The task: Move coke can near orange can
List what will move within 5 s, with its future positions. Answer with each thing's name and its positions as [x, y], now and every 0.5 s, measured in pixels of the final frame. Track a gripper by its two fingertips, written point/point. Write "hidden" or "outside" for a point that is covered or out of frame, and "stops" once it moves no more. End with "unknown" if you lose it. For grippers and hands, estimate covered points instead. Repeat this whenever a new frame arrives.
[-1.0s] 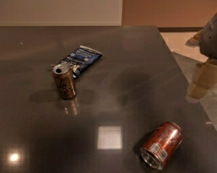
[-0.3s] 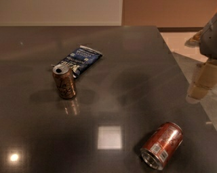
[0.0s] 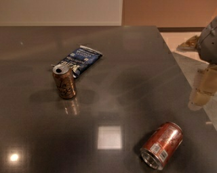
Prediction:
red coke can: [162, 146] [162, 146] [162, 146] [162, 146] [162, 146] [162, 146] [161, 146] [154, 135] [140, 120] [122, 111] [104, 105]
robot gripper: [177, 49]/[193, 109] [166, 60]/[199, 124] [156, 75]/[204, 142] [149, 93]/[205, 156] [144, 107]/[203, 166] [146, 114]/[196, 163] [152, 127]/[179, 151] [147, 119]/[171, 142] [136, 105]/[156, 126] [119, 97]/[138, 116] [103, 93]/[119, 110]

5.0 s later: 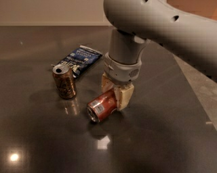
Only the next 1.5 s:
red coke can: [104, 105] [93, 99] [88, 95] [85, 93]
robot gripper: [103, 93]/[119, 110] [92, 87]/[107, 104] [87, 83]/[101, 99] [85, 81]/[98, 97]

